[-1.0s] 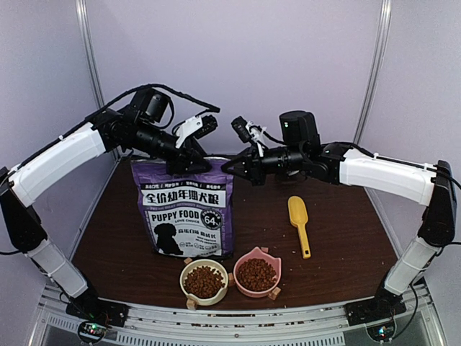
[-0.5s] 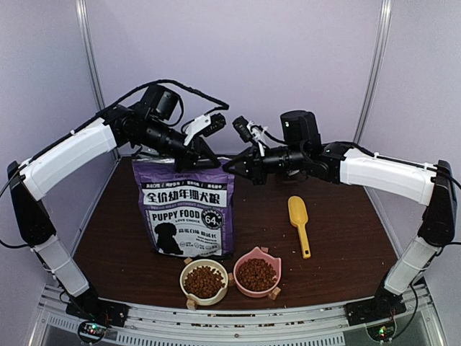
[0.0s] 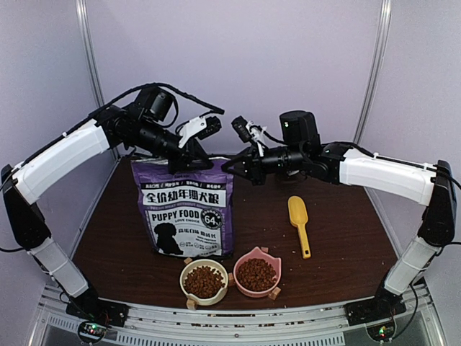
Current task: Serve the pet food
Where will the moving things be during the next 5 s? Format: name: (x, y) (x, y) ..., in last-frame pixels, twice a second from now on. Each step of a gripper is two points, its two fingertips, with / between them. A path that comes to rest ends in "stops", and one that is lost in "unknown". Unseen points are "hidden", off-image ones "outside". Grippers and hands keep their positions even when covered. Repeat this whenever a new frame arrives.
purple puppy food bag: (187, 207) (187, 207) (187, 207) (189, 206) (192, 206) (193, 205) (194, 205) (194, 204) (195, 204) (196, 204) (202, 202)
robot's left gripper: (211, 165)/(211, 165) (203, 167)/(203, 167) (198, 167)/(198, 167) (190, 165)/(191, 168) (178, 163)/(179, 166) (172, 163)/(172, 163) (166, 162)/(166, 162) (163, 161)/(163, 161) (161, 160)/(161, 160) stops
robot's right gripper: (223, 167)/(224, 167) (223, 167)/(224, 167) (224, 167)/(224, 167) (225, 168)/(226, 168) (229, 168)/(229, 168) (229, 168)/(230, 167) (230, 167)/(230, 167) (231, 167)/(232, 167) (232, 168)/(232, 167) (232, 167)/(233, 167) (240, 165)/(240, 165)

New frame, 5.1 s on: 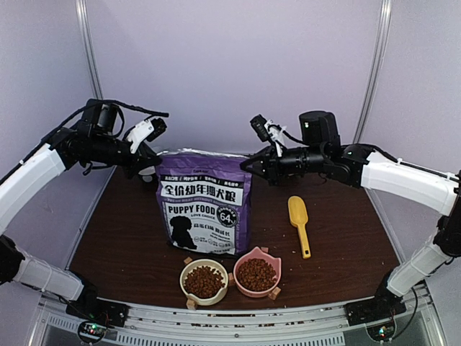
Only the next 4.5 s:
purple puppy food bag: (205, 202) (215, 203) stops
robot's left gripper: (160, 161)/(160, 161) (173, 158)/(178, 174) (202, 162)/(203, 169) (203, 166)/(203, 168) (213, 161)/(214, 167) (218, 161)/(218, 164) (197, 130)/(209, 149) (118, 152)/(140, 153) (77, 206)/(100, 196) (80, 199)/(104, 193)
robot's right gripper: (242, 165)/(243, 164) (257, 152)/(265, 140) (233, 164)/(239, 149) (226, 165)/(227, 164) (226, 165)/(226, 164) (227, 165)/(228, 163) (243, 137)/(257, 125) (305, 148)/(328, 149) (356, 181)/(378, 189) (357, 186)/(379, 192)

